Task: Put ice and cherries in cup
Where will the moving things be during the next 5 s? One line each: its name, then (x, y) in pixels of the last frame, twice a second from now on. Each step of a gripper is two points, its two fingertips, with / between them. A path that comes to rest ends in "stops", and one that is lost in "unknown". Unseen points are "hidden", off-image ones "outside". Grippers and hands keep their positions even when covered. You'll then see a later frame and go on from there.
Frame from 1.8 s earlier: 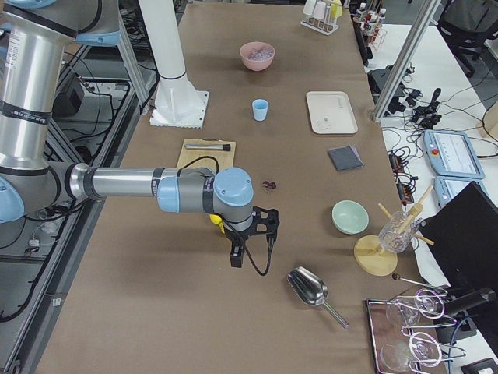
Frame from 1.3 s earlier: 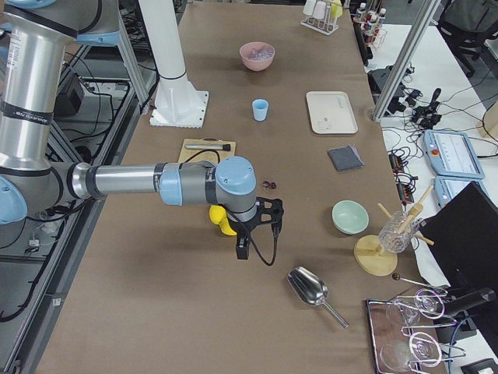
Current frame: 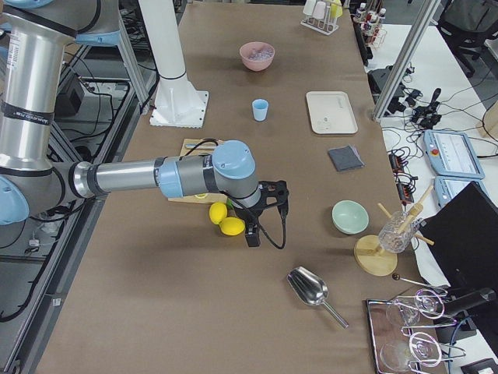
robot's left gripper: outside/(265, 0) outside (280, 0)/(275, 3) (274, 23)/(272, 27) (266, 42)/(264, 46) (265, 51)/(262, 57) (269, 51)/(263, 57) (271, 54)/(264, 60) stops

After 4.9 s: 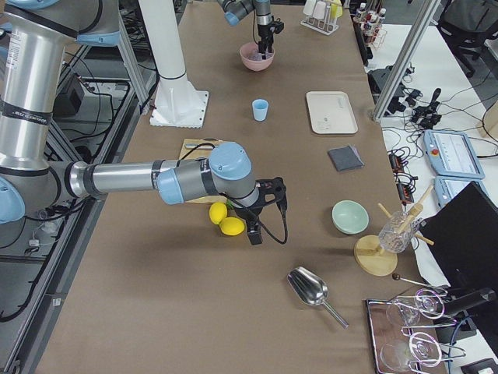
robot's left gripper: (270, 56)/(264, 62) (270, 57)/(265, 63) (270, 57)/(265, 62) (270, 58)/(265, 63) (271, 58)/(266, 62) (271, 58)/(267, 62) (271, 59)/(267, 63) (271, 60)/(267, 63) (271, 60)/(268, 63) (271, 57)/(268, 60) (272, 49)/(270, 50)

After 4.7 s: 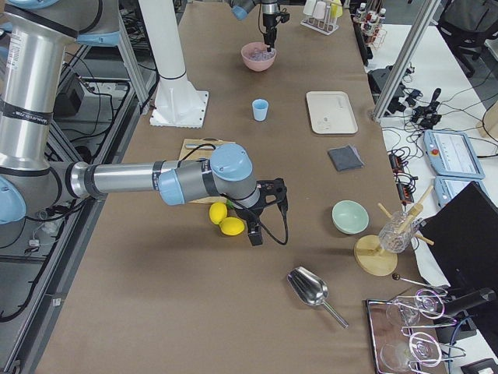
clear ice cube: (269, 50) (270, 58) (271, 65) (268, 75) (262, 86) (258, 92) (258, 96) hidden hidden hidden hidden
robot's left gripper: (272, 53)/(269, 56) (273, 47)/(270, 48) (275, 55)/(274, 56) (268, 76)/(267, 77) (262, 86)/(261, 87) (259, 92)/(258, 93) (257, 97)/(255, 99) (258, 95)/(257, 97) (259, 90)/(256, 92) (261, 71)/(257, 77) (264, 51)/(258, 57)

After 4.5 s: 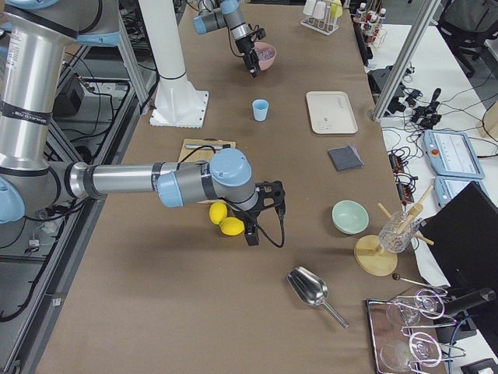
robot's left gripper: (260, 74)/(256, 78) (264, 52)/(258, 59) (262, 42)/(255, 49) (261, 46)/(254, 53) (261, 48)/(254, 56) (260, 50)/(253, 57) (258, 53)/(253, 59) (257, 56)/(254, 58) (257, 55)/(255, 57) (260, 52)/(258, 54) (265, 54)/(263, 55)

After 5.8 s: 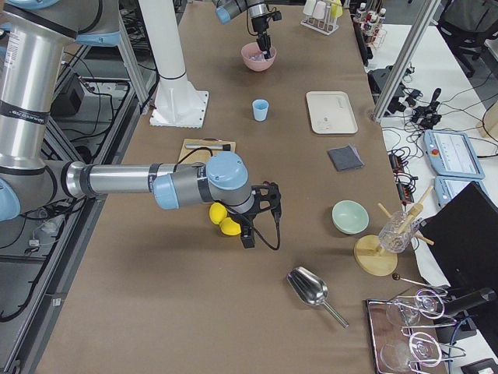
clear ice cube: (268, 58) (266, 74) (265, 90) hidden hidden hidden hidden hidden hidden hidden hidden
robot's left gripper: (269, 61)/(267, 62) (267, 80)/(265, 81) (267, 92)/(266, 93) (265, 97)/(264, 99) (260, 96)/(257, 99) (259, 84)/(255, 88) (271, 54)/(266, 61) (283, 12)/(274, 19) outside outside outside
robot's right gripper: (250, 216)/(252, 243) (248, 217)/(250, 244) (248, 218)/(249, 245) (247, 220)/(248, 247) (247, 220)/(248, 248) (250, 216)/(251, 243) (260, 199)/(259, 225) (269, 174)/(267, 198) (276, 154)/(274, 175) (275, 152)/(274, 170) (276, 166)/(274, 184)

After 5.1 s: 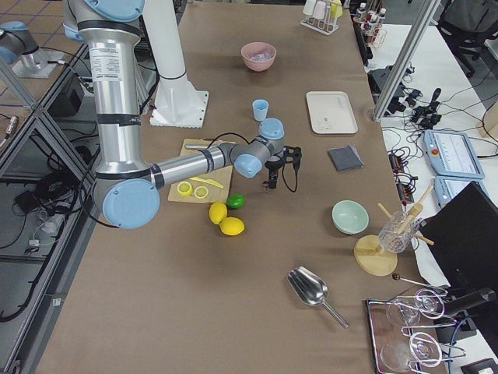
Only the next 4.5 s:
dark red cherries: (269, 185) (269, 185) (269, 185) (269, 182) (270, 176) (270, 170) (269, 157) (266, 134) (263, 112) (261, 97)
robot's right gripper: (276, 169)/(274, 187) (272, 175)/(270, 192) (269, 177)/(267, 193) (267, 184)/(266, 194) (267, 186)/(266, 195) (267, 185)/(266, 188) (271, 163)/(270, 166) (273, 124)/(272, 126) (261, 99)/(260, 101) (260, 95)/(255, 102)

